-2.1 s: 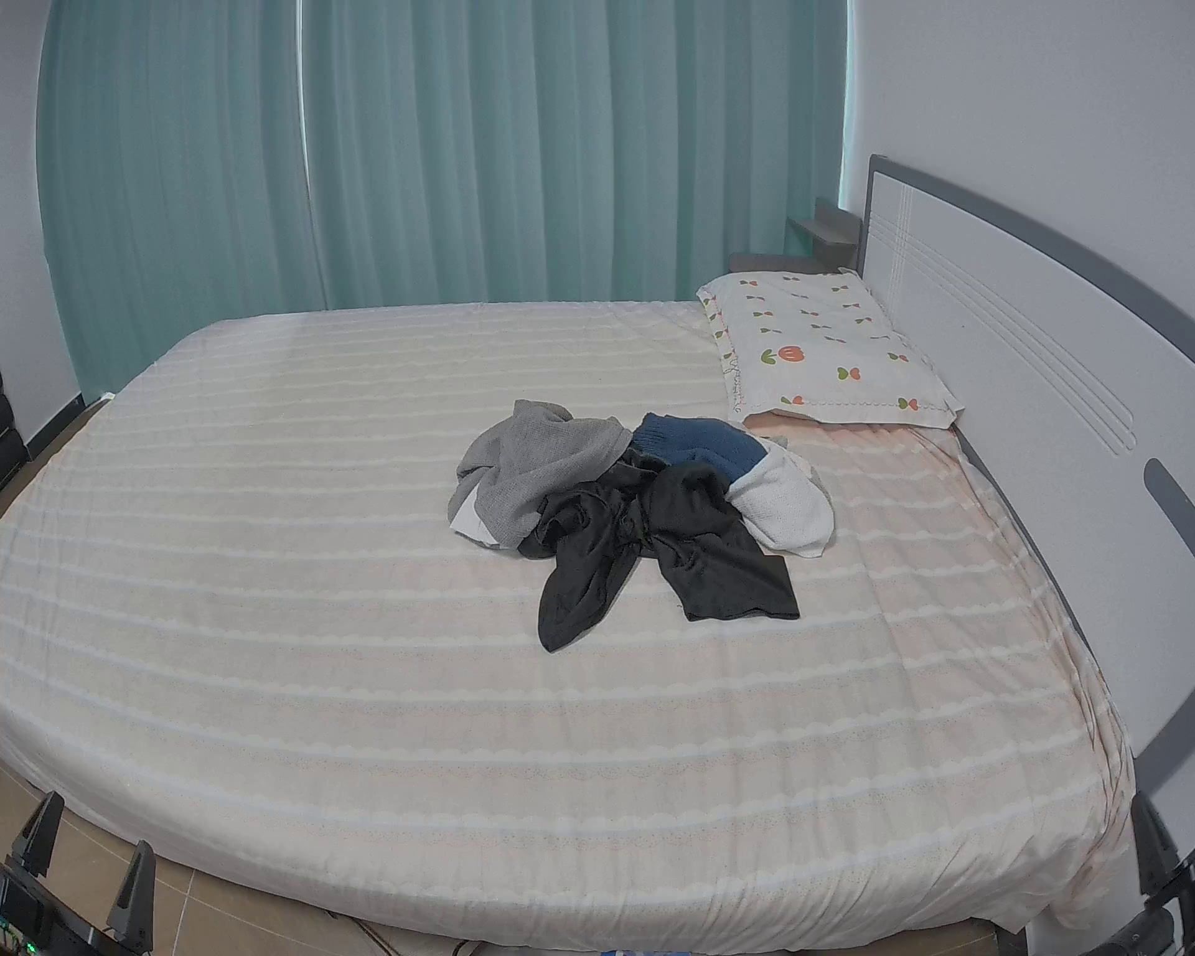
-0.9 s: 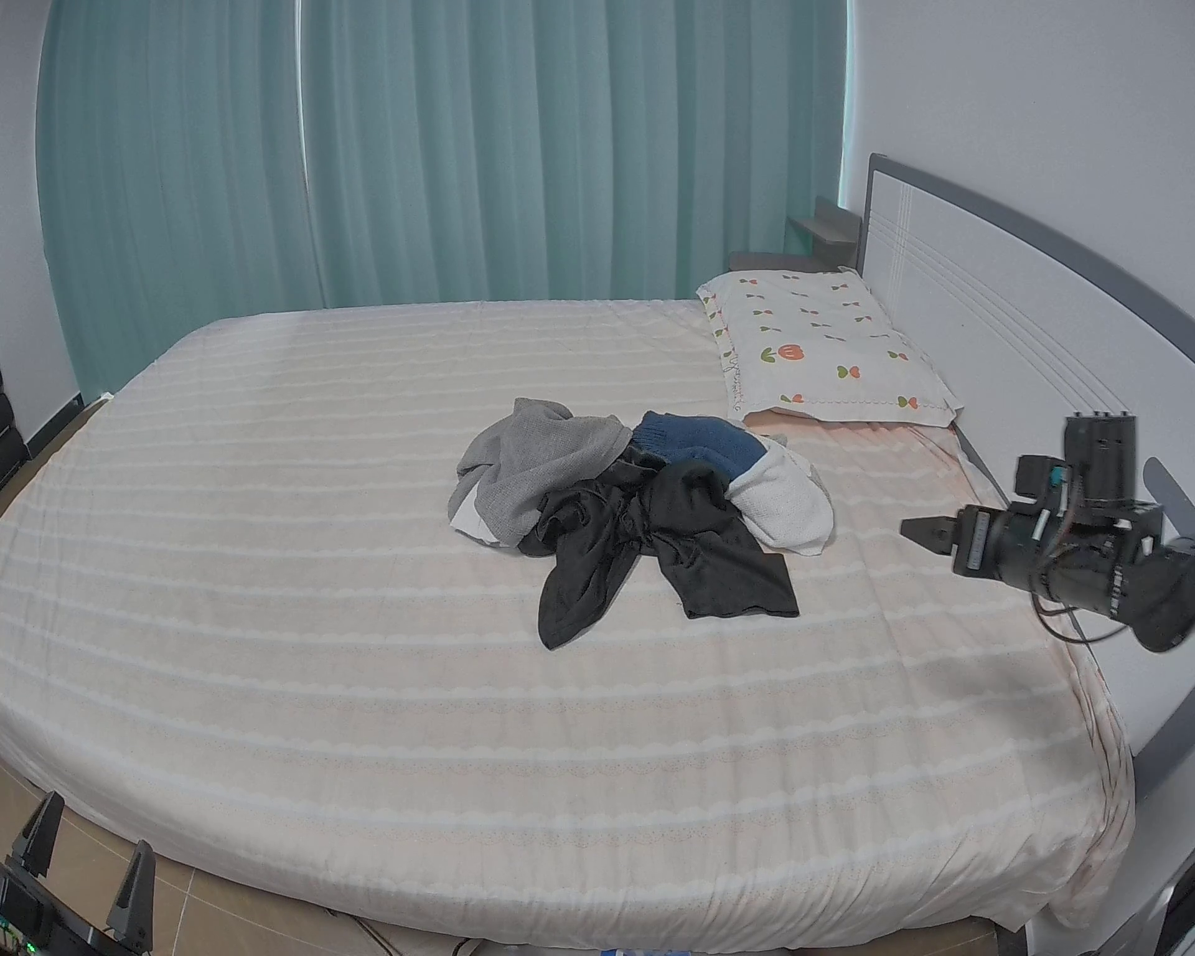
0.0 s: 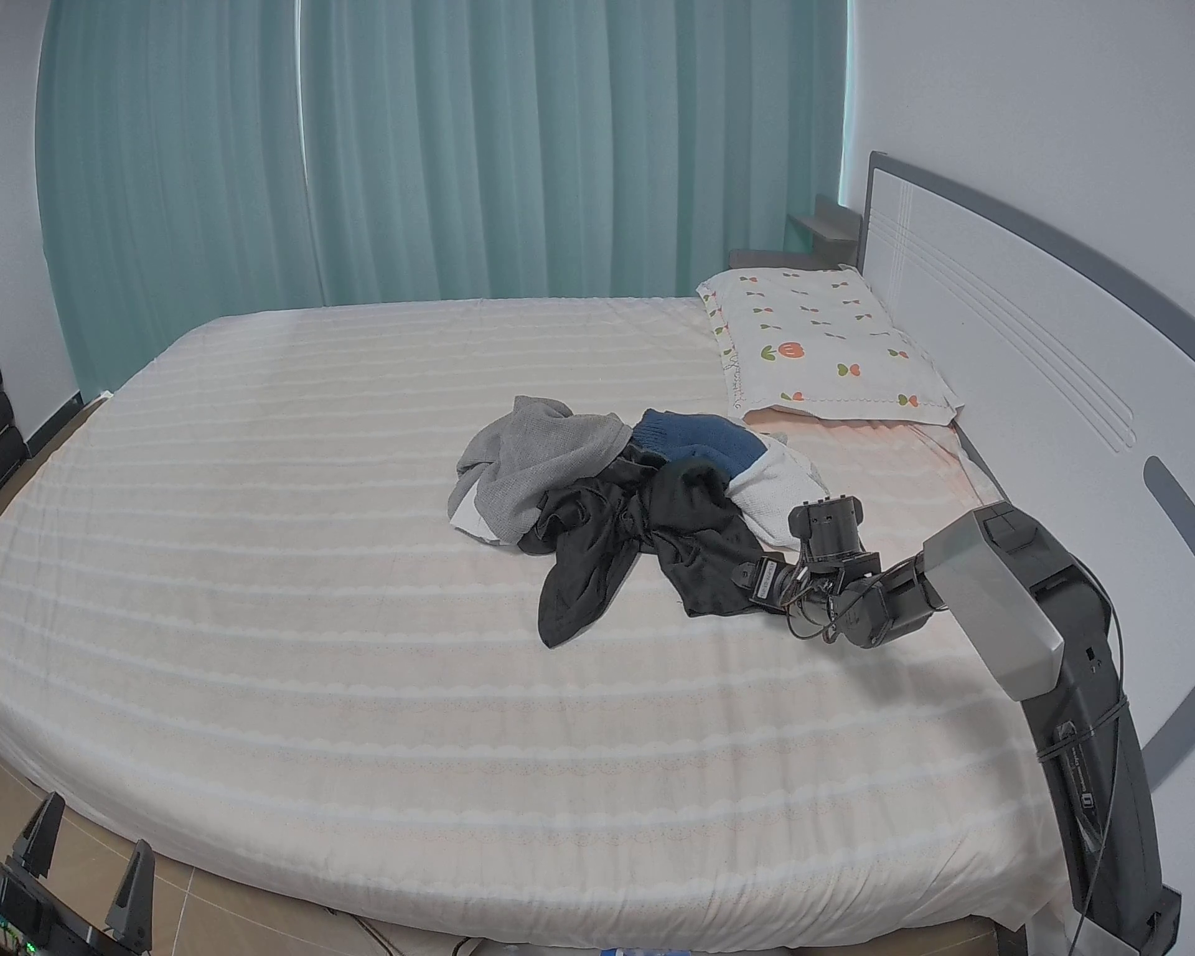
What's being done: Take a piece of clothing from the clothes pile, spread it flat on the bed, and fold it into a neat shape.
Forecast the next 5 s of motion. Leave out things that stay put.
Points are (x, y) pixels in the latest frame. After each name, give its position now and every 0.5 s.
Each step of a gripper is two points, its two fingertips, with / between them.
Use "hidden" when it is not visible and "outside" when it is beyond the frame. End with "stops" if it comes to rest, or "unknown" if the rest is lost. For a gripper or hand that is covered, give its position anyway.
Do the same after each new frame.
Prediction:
black T-shirt: (657, 541) (657, 541) (665, 545) (673, 548) (705, 553) (745, 549) (764, 538) (768, 535) (770, 542) (773, 558) (752, 560)
robot's left gripper: (62, 798)/(146, 845) (62, 798)/(146, 845) (62, 798)/(146, 844) (61, 797)/(145, 844) outside/(63, 722) (158, 603)/(248, 648) (371, 616)/(470, 640) (524, 634)/(613, 652) (565, 618)/(636, 628) (575, 611)/(580, 610) (552, 454)/(558, 451)
robot's right gripper: (741, 566)/(806, 587) (753, 575)/(785, 586) (781, 596)/(785, 597) (790, 579)/(794, 581) (838, 457)/(841, 460) (897, 380)/(899, 384) (926, 343)/(928, 348) (931, 335)/(933, 340) (934, 339)/(936, 345) (922, 371)/(923, 376) (900, 269)/(902, 274)

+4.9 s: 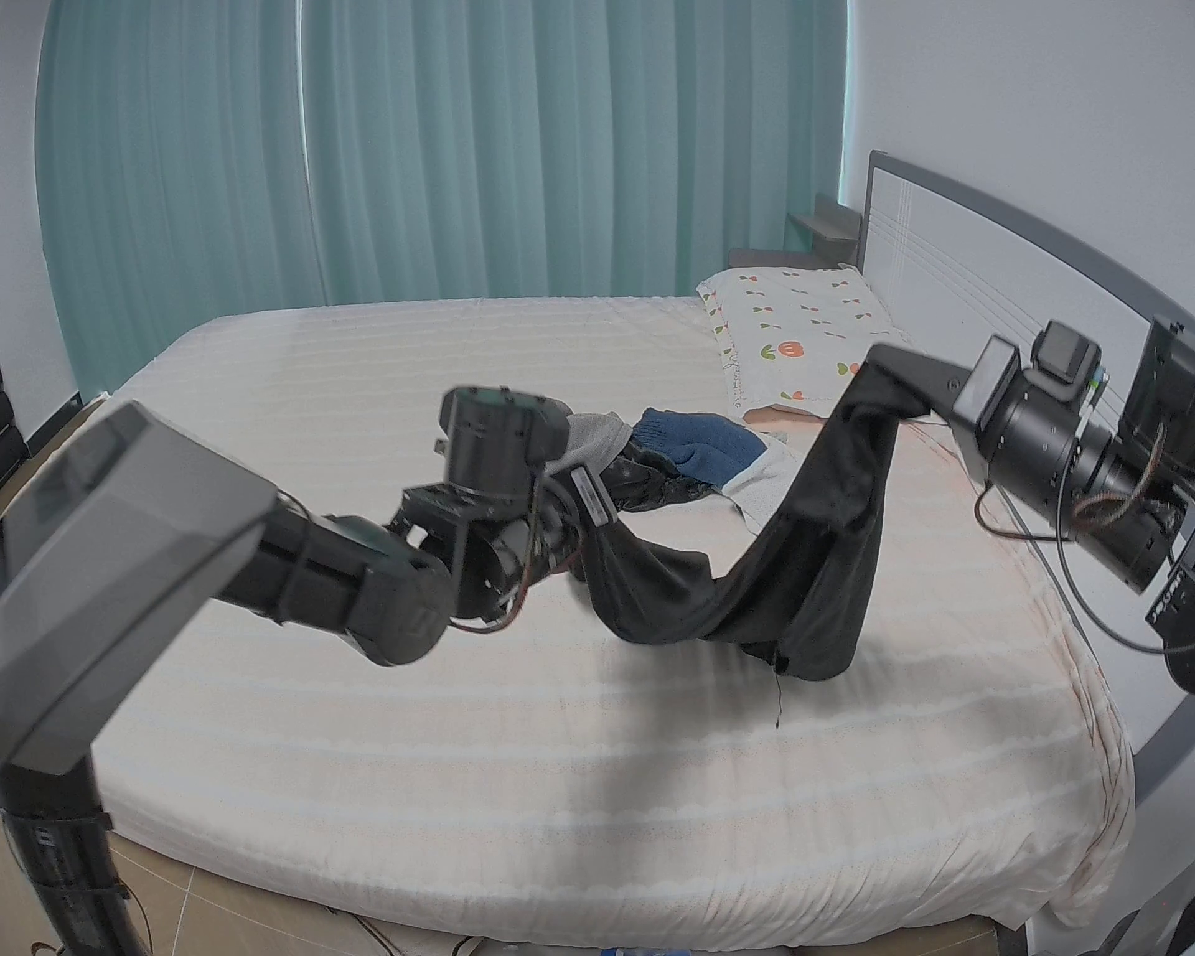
black T-shirt: (758, 555) (728, 581) (698, 650) (698, 647) (698, 644) (698, 640) (708, 637) (717, 633) (724, 630) stops
robot's left gripper: (565, 496)/(571, 494) (505, 488)/(510, 483) (483, 594)/(487, 590) (479, 597)/(484, 592) (484, 602)/(489, 598) (485, 603)/(490, 598) (482, 595)/(487, 591) (476, 585)/(480, 581) (464, 570)/(469, 565) (456, 563)/(460, 558) (453, 561)/(457, 556)
robot's right gripper: (884, 334)/(887, 338) (896, 373)/(899, 377) (878, 496)/(880, 500) (878, 518)/(881, 522) (877, 521)/(879, 525) (879, 520)/(881, 523) (879, 517)/(882, 521) (900, 472)/(903, 476) (894, 475)/(897, 479) (901, 462)/(903, 466) (902, 460)/(904, 463)

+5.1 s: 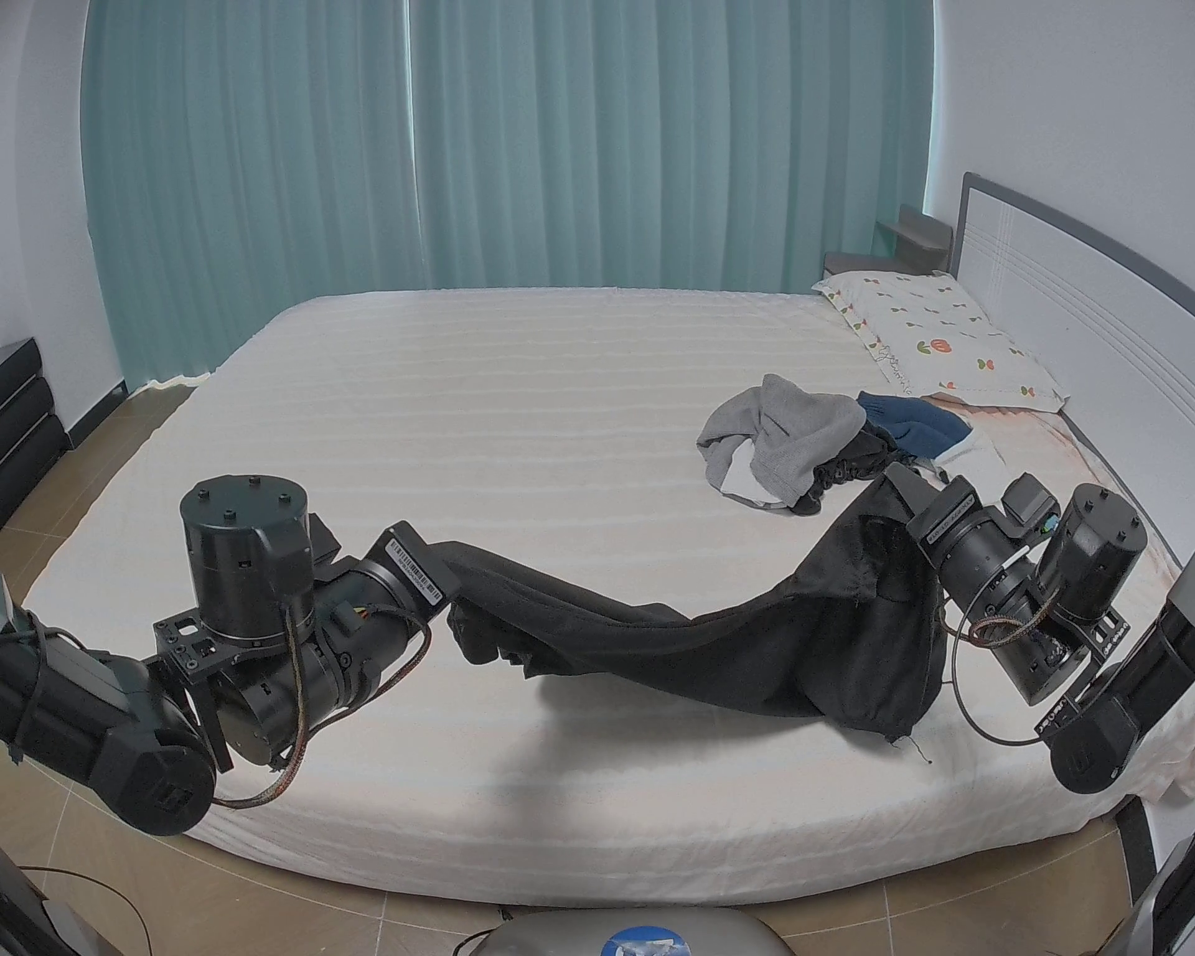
black T-shirt: (734, 631) (738, 637) (736, 639) (737, 633) (730, 590) (711, 519) (725, 435) (693, 527) (674, 616) (668, 664) (668, 678)
robot's left gripper: (453, 560)/(457, 555) (452, 561)/(457, 556) (452, 560)/(456, 556) (450, 555)/(455, 550) (421, 524)/(426, 519) (355, 423)/(359, 416) (358, 336)/(363, 330) (411, 410)/(415, 405) (456, 485)/(460, 481) (464, 546)/(510, 499) (435, 593)/(487, 540)
robot's right gripper: (899, 461)/(901, 465) (898, 462)/(900, 466) (898, 458)/(900, 462) (905, 464)/(907, 468) (982, 381)/(984, 385) (1080, 144)/(1081, 150) (1029, 65)/(1033, 71) (924, 177)/(927, 181) (859, 329)/(863, 332) (798, 411)/(847, 444) (819, 470)/(873, 507)

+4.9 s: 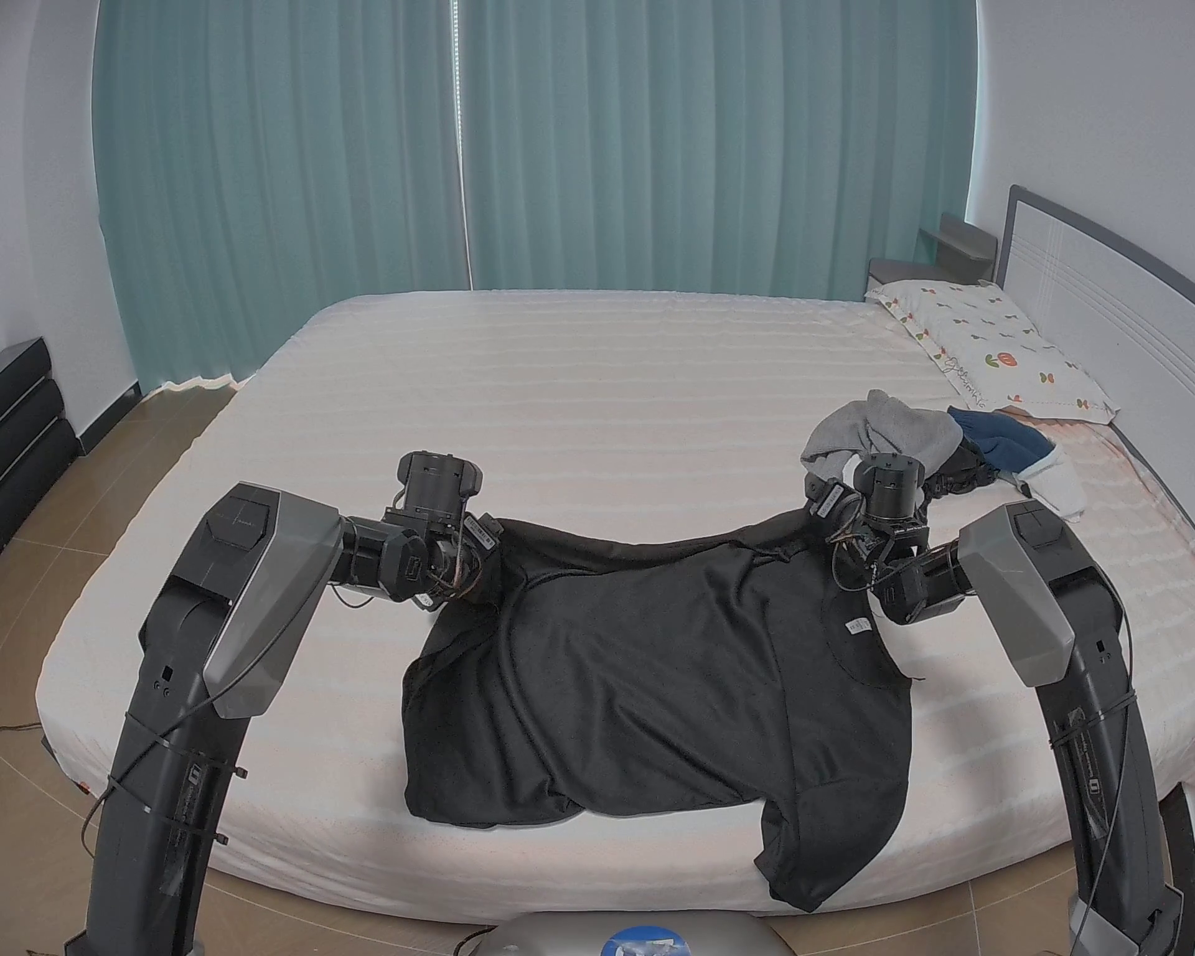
robot's left gripper: (439, 589)/(493, 536) (413, 555)/(455, 491) (406, 560)/(447, 495) (438, 590)/(487, 532) (447, 588)/(495, 533) (452, 575)/(479, 545) (430, 509)/(432, 506) (402, 481)/(405, 477) (380, 518)/(422, 462) (380, 563)/(427, 506) (382, 657)/(431, 594)
robot's right gripper: (814, 471)/(869, 507) (857, 434)/(905, 479) (867, 494)/(910, 546) (890, 532)/(917, 597) (884, 553)/(908, 617) (884, 553)/(907, 616) (881, 556)/(905, 619) (877, 563)/(901, 625) (873, 575)/(898, 637) (873, 582)/(899, 643) (875, 597)/(909, 652)

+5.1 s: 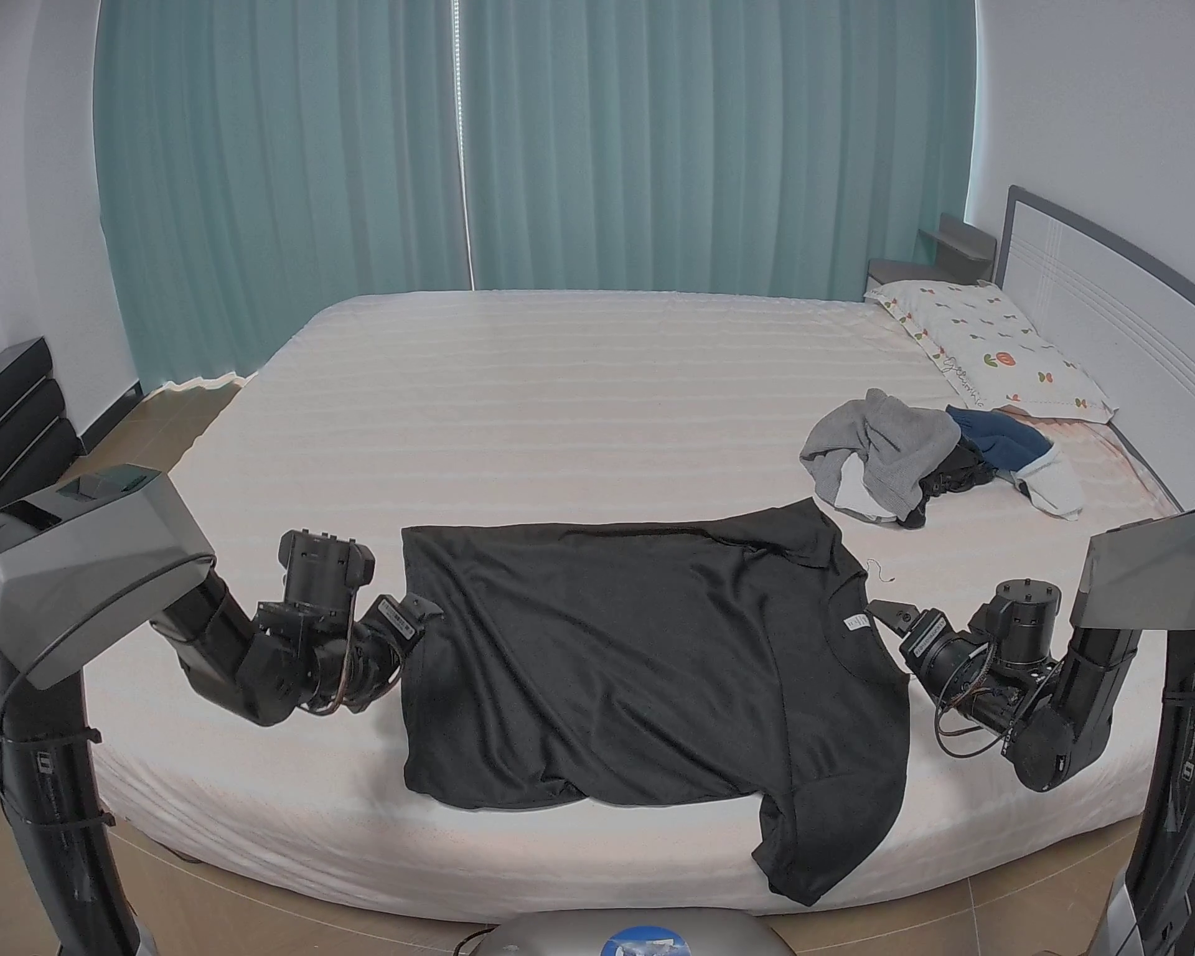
black T-shirt: (655, 670) (654, 651) (654, 650) (653, 650) (648, 650) stops
robot's left gripper: (383, 679)/(435, 615) (402, 739)/(460, 678) (408, 759)/(468, 705) (423, 747)/(452, 726) (391, 755)/(395, 752) (329, 756)/(333, 754) (331, 754)/(335, 753) (348, 762)/(353, 761) (357, 769)/(361, 767) stops
robot's right gripper: (875, 599)/(910, 652) (878, 609)/(916, 661) (876, 631)/(914, 681) (876, 634)/(913, 684) (874, 653)/(915, 699) (873, 670)/(915, 714) (883, 675)/(888, 681) (877, 641)/(880, 644) (879, 634)/(919, 675) (859, 707)/(903, 734) (862, 740)/(883, 751)

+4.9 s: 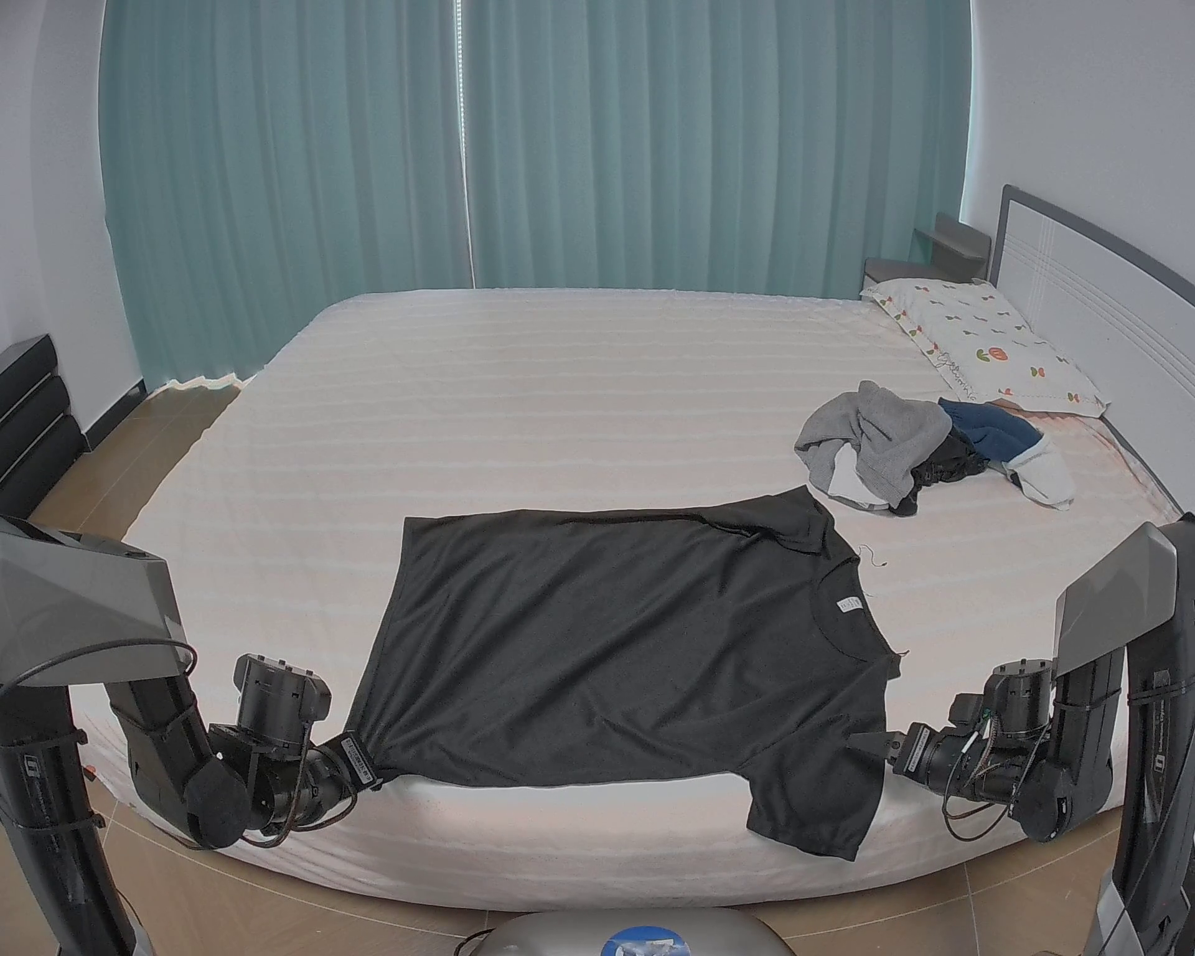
black T-shirt: (639, 652) (640, 654) (648, 663) (645, 672) (642, 676) (642, 678) (640, 678) (655, 682) (659, 719) (660, 730) (661, 742)
robot's left gripper: (357, 773)/(361, 771) (354, 776)/(358, 774) (349, 788)/(353, 786) (341, 806)/(346, 805) (324, 809)/(368, 795) (313, 784)/(386, 754) (317, 768)/(385, 729) (321, 760)/(387, 717) (333, 763)/(398, 717) (348, 765)/(407, 711) (368, 753)/(416, 689)
robot's right gripper: (852, 733)/(891, 754) (887, 752)/(890, 753) (931, 775)/(934, 776) (927, 797)/(930, 798) (905, 788)/(936, 795) (904, 734)/(947, 764) (894, 721)/(934, 756) (894, 720)/(933, 755) (894, 717)/(934, 753) (876, 646)/(919, 681) (815, 583)/(864, 624)

